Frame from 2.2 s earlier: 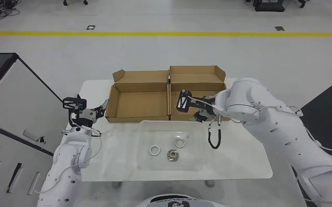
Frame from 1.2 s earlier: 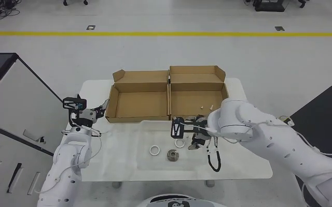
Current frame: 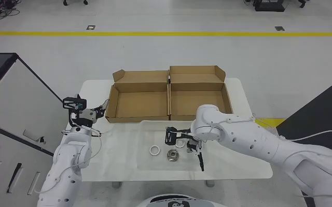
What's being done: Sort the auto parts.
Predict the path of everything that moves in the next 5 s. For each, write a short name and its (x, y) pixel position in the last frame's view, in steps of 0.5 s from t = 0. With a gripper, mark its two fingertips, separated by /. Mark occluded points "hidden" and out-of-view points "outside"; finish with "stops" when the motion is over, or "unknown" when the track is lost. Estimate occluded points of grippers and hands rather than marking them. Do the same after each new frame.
robot's right gripper: (189, 153)/(190, 134) (189, 148)/(191, 134) (189, 147)/(190, 135) (187, 144)/(189, 134) (187, 144)/(188, 135) (187, 143)/(188, 136) (189, 140)/(189, 138) (189, 139)/(189, 139) (189, 140)/(190, 137) (188, 144)/(190, 130) (187, 144)/(189, 131)

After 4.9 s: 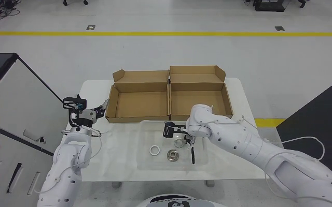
small silver bolt: hidden hidden hidden hidden hidden (187, 138) (191, 134) (191, 133) (192, 128) (219, 116) (237, 110)
robot's right gripper: (187, 144)/(189, 131) (186, 144)/(188, 134) (188, 142)/(189, 135) (189, 138)/(189, 137) (187, 137)/(187, 137) (188, 137)/(188, 137) (193, 133)/(193, 133) (192, 128)/(192, 128) (191, 129)/(191, 129) (215, 111)/(215, 110) (243, 111)/(243, 111)

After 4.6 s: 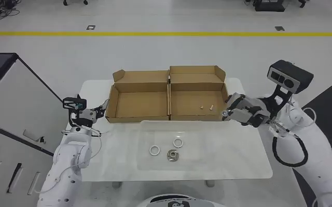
small silver bolt: (225, 113) (239, 109) (254, 105) (225, 90) (232, 79) (248, 68) (222, 76) (263, 73) (247, 75) (246, 71) (240, 64)
robot's right gripper: (222, 110)/(222, 109) (249, 111)/(248, 110) (246, 101)/(245, 100) (221, 87)/(220, 87) (227, 77)/(226, 77) (241, 68)/(241, 68) (217, 76)/(216, 75) (259, 71)/(258, 71) (241, 74)/(240, 74) (241, 74)/(240, 74) (241, 61)/(240, 61)

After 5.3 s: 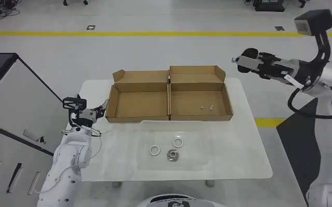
small silver bolt: (234, 60) (209, 58) hidden hidden hidden hidden (200, 102) stops
robot's left gripper: (76, 96)/(109, 100) (76, 96)/(109, 100) (76, 96)/(109, 100) (76, 96)/(109, 100) (76, 96)/(109, 100) (76, 96)/(109, 100) (76, 96)/(109, 100) (76, 96)/(109, 100) (76, 96)/(109, 100) (76, 96)/(109, 100) (93, 83)/(126, 98)
robot's right gripper: (234, 60)/(234, 60) (211, 58)/(212, 58) (199, 81)/(199, 81) (200, 95)/(200, 95) (200, 102)/(200, 102) (201, 105)/(201, 105) (190, 102)/(208, 93) (184, 93)/(203, 82) (216, 103)/(223, 95) (233, 108)/(232, 100) (233, 108)/(232, 100)

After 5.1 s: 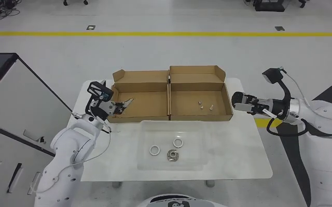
robot's left gripper: (102, 82)/(133, 100) (144, 93)/(161, 126) (171, 109)/(178, 145) (175, 113)/(182, 147) (176, 116)/(181, 150) (176, 122)/(180, 154) (179, 128)/(180, 147) (178, 132)/(178, 145) (177, 132)/(178, 144) stops

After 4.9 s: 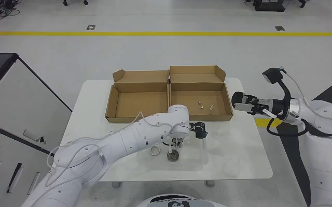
silver metal ring: (178, 143) (178, 143) (179, 143) (182, 141) (181, 136) (182, 126) (175, 127) (174, 122) (166, 131) (144, 130) (105, 102)
robot's left gripper: (177, 134)/(177, 145) (177, 135)/(177, 146) (177, 139)/(177, 142) (181, 136)/(181, 136) (179, 130)/(179, 130) (182, 121)/(182, 121) (177, 119)/(177, 119) (178, 113)/(178, 113) (172, 117)/(172, 117) (150, 113)/(150, 114) (109, 86)/(109, 87)

